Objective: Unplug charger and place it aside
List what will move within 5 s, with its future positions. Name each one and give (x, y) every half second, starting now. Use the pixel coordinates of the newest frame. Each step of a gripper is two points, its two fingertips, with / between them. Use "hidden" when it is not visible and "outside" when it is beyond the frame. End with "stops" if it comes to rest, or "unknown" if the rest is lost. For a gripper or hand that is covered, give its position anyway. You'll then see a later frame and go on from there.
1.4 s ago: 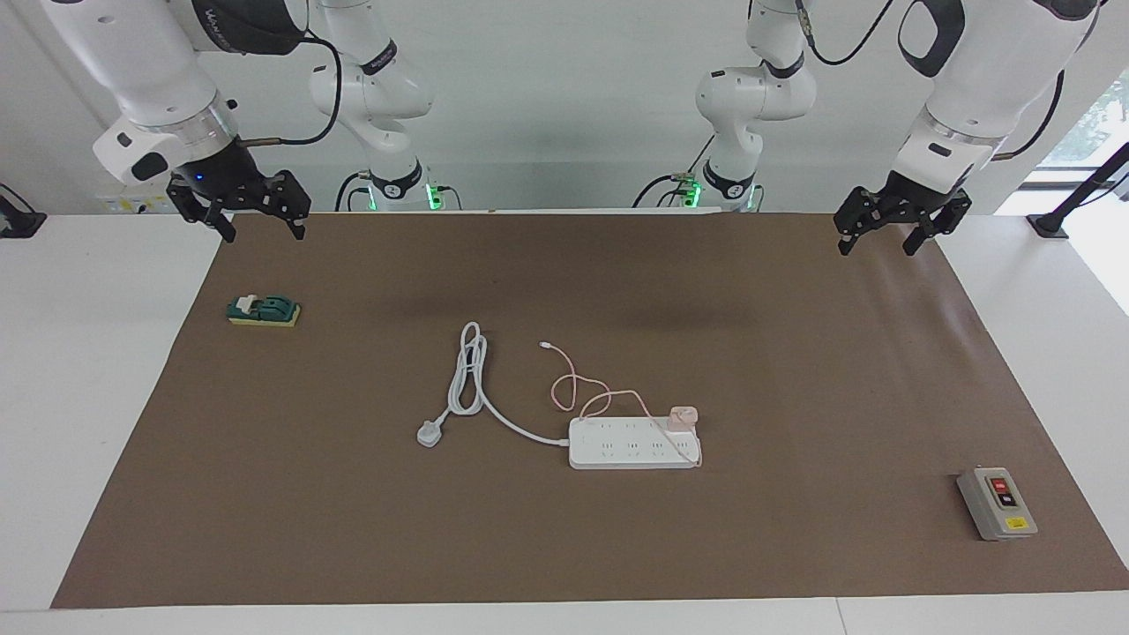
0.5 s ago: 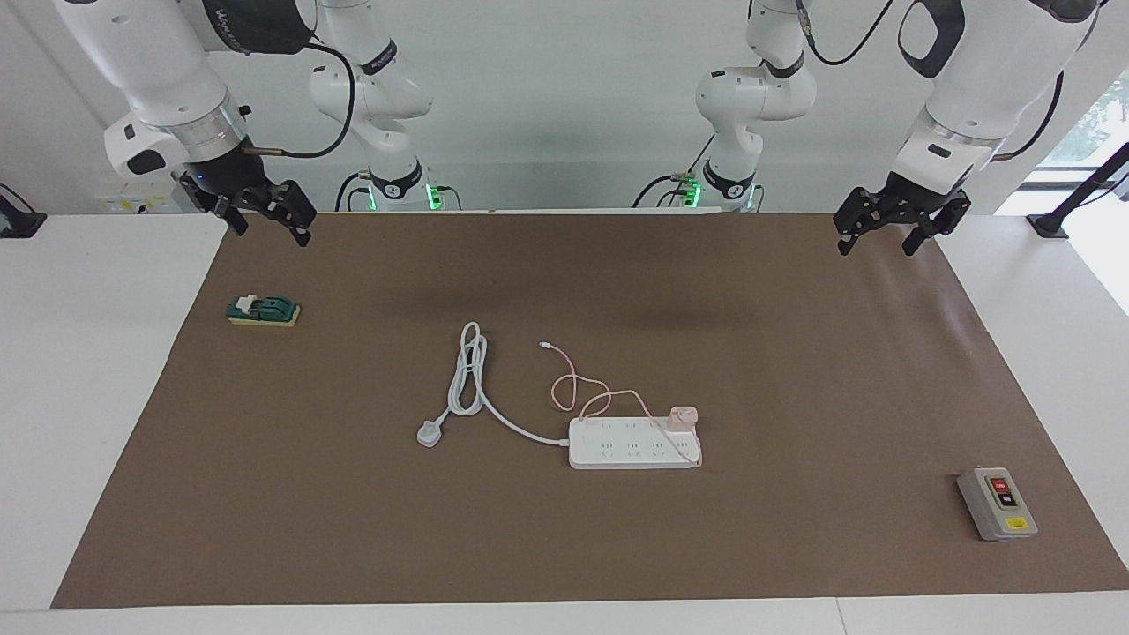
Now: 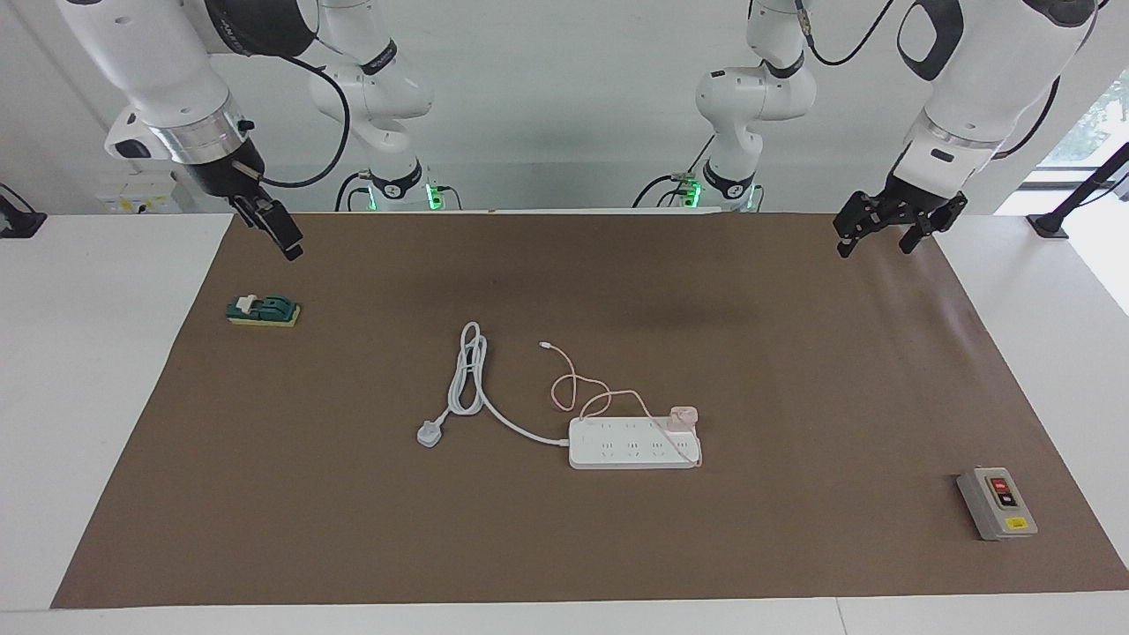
robot's left gripper: (847, 252)/(905, 248) (848, 267)/(896, 251) (837, 309)/(870, 280) (793, 358)/(815, 319) (776, 396)/(789, 351) (733, 427)/(739, 380) (726, 440)/(724, 392) (709, 447)/(705, 400) (700, 449)/(697, 405) (692, 449)/(690, 404) (690, 448)/(688, 404)
robot's right gripper: (257, 224)/(294, 254) (279, 219)/(295, 261) (285, 226)/(289, 270) (342, 248)/(341, 293) (422, 317)/(421, 368) (480, 378)/(480, 431) (530, 408)/(534, 461) (541, 431)/(545, 482) (571, 423)/(580, 471) (579, 418)/(589, 466) (593, 419)/(603, 466)

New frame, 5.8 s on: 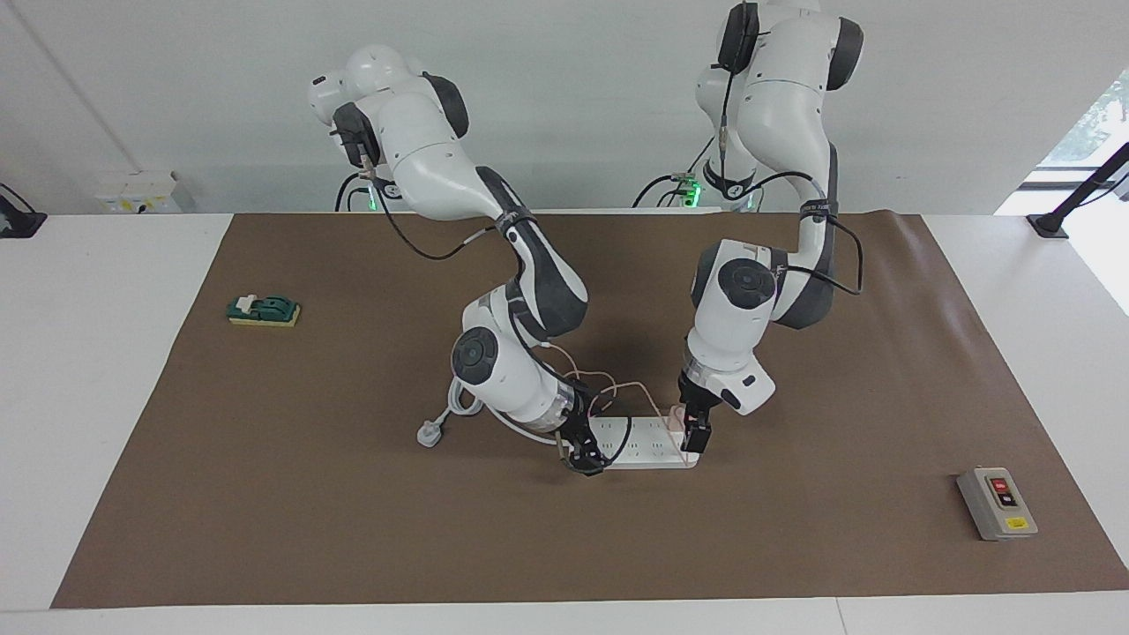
pink charger with cable: (683, 416) (683, 416) (683, 416) (683, 416) (683, 416) (773, 390) (871, 373) (874, 389) (843, 411) stops
robot's left gripper: (690, 449)/(688, 405) (685, 444)/(684, 400) (686, 432)/(685, 414) (686, 431)/(685, 416) (688, 428)/(687, 412) (781, 395)/(780, 378) (889, 387)/(891, 372) (891, 394)/(895, 381) (880, 390)/(895, 360) (890, 367)/(918, 336) (852, 280)/(902, 264)
robot's right gripper: (597, 416)/(606, 463) (597, 417)/(606, 464) (596, 419)/(604, 466) (597, 420)/(604, 466) (597, 420)/(604, 466) (598, 420)/(604, 466) (598, 413)/(605, 461) (566, 399)/(571, 450) (448, 359)/(463, 407) (347, 308)/(386, 341) (242, 248)/(306, 258)

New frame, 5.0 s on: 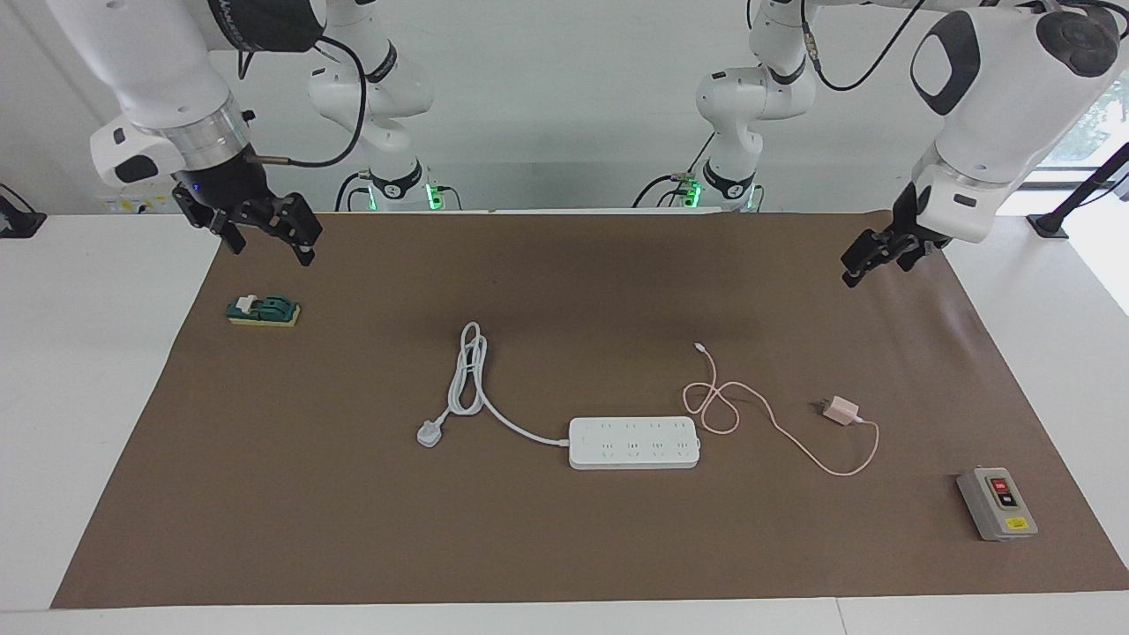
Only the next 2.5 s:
robot's left gripper: (851, 279)/(902, 264) (837, 253)/(893, 247) (835, 234)/(891, 231) (842, 238)/(899, 236) stops
robot's right gripper: (242, 247)/(306, 257) (237, 231)/(302, 234) (226, 233)/(290, 237) (227, 232)/(292, 236) stops

